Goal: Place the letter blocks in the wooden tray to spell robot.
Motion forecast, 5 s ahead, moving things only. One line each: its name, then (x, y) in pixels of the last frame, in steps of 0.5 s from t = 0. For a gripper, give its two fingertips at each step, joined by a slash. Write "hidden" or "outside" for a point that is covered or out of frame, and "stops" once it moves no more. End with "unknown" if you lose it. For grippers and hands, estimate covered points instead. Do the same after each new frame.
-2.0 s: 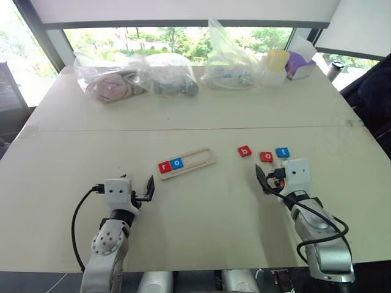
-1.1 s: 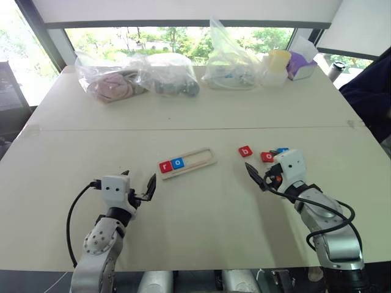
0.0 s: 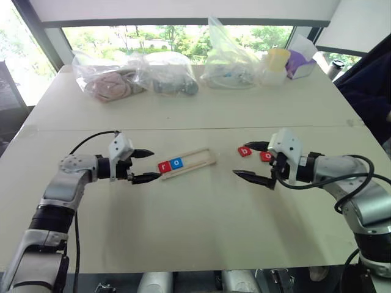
wooden tray: (187, 164) (187, 164) (187, 164) (187, 164) (187, 165) (217, 190) (222, 198) (223, 197) (217, 196) stops
red letter r block: (165, 167) (165, 167) (165, 167) (165, 167) (165, 168) (192, 189) (197, 195) (198, 194) (192, 195) stops
blue letter o block: (177, 163) (177, 163) (177, 163) (177, 164) (177, 164) (205, 188) (210, 195) (211, 194) (205, 193) stops
left gripper: (155, 153)/(162, 175) (161, 156)/(167, 176) (164, 158)/(170, 179) (165, 159)/(170, 179) (165, 161)/(170, 180) (194, 179)/(195, 203) (199, 186)/(199, 210) (200, 186)/(200, 210) (187, 184)/(189, 213) (144, 172)/(156, 195) (153, 157)/(169, 179)
right gripper: (232, 171)/(243, 145) (233, 170)/(246, 145) (233, 170)/(246, 144) (232, 169)/(246, 143) (232, 168)/(246, 142) (233, 166)/(247, 140) (235, 168)/(248, 142) (235, 168)/(248, 142) (233, 167)/(247, 142) (225, 152)/(242, 145) (227, 155)/(236, 146)

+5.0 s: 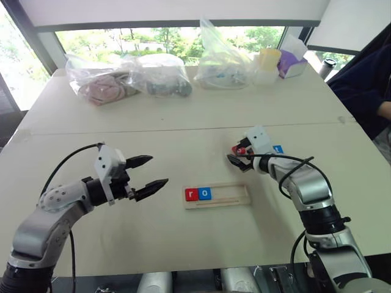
red letter b block: (239, 151) (237, 150) (271, 176) (280, 190) (280, 190) (280, 190) (263, 191) (242, 191) (225, 192) stops
left gripper: (153, 157)/(169, 179) (158, 153)/(174, 175) (172, 159)/(186, 185) (175, 156)/(188, 181) (172, 157)/(186, 182) (167, 159)/(183, 183) (168, 162)/(183, 187) (169, 165)/(183, 192) (170, 170)/(182, 200) (171, 169)/(182, 200) (172, 168)/(184, 198)
right gripper: (227, 155)/(236, 146) (230, 153)/(235, 145) (263, 177)/(275, 170) (264, 189)/(283, 181) (280, 196)/(283, 169) (276, 203)/(278, 178) (259, 198)/(260, 182) (239, 198)/(239, 183) (224, 198)/(222, 184) (222, 205)/(218, 181) (230, 187)/(230, 164)

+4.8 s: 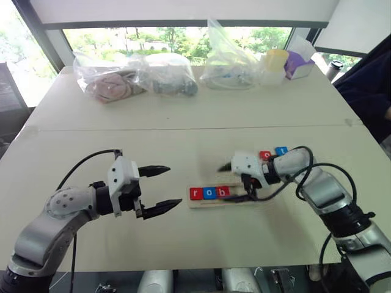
red letter o block: (265, 156) (265, 156) (264, 156) (265, 162) (276, 188) (280, 196) (277, 195) (273, 194) (248, 191) (238, 191) (238, 192)
left gripper: (171, 168)/(183, 199) (175, 167)/(186, 198) (176, 166)/(187, 196) (176, 165)/(188, 195) (178, 165)/(189, 195) stops
right gripper: (221, 199)/(217, 171) (244, 169)/(249, 153) (254, 157)/(261, 148) (257, 163)/(264, 156) (269, 188)/(279, 181) (274, 192)/(291, 175) (273, 195)/(285, 178) (272, 200)/(276, 186) (250, 198)/(250, 185) (240, 198)/(239, 184) (241, 204)/(237, 181)

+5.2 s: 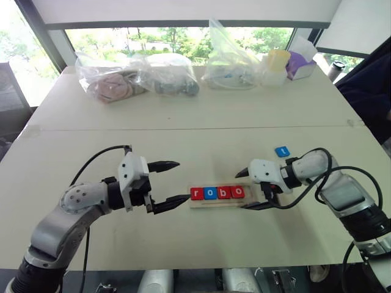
blue letter t block: (282, 151) (282, 151) (282, 151) (282, 151) (282, 151) (282, 151) (282, 151) (282, 154) (283, 171) (282, 183) (280, 194)
left gripper: (180, 164)/(191, 195) (181, 162)/(192, 193) (181, 162)/(192, 193) (181, 161)/(192, 192) (183, 160)/(194, 192) (184, 159)/(195, 192) (185, 160)/(195, 192) (185, 159)/(195, 190) (185, 159)/(196, 190) stops
right gripper: (240, 207)/(235, 178) (244, 193)/(239, 167) (243, 190)/(241, 164) (243, 191)/(239, 165) (244, 175)/(249, 152) (251, 154)/(266, 135) (272, 151)/(282, 141) (274, 154)/(286, 148) (279, 174)/(287, 162) (281, 190)/(285, 171) (283, 205)/(283, 179)

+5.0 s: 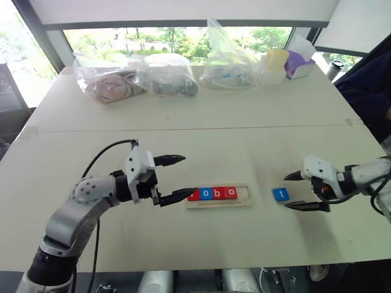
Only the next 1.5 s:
blue letter t block: (280, 194) (268, 193) (253, 192) (245, 192)
right gripper: (283, 205)/(283, 179) (269, 204)/(269, 182) (255, 200)/(254, 184) (247, 200)/(245, 186)

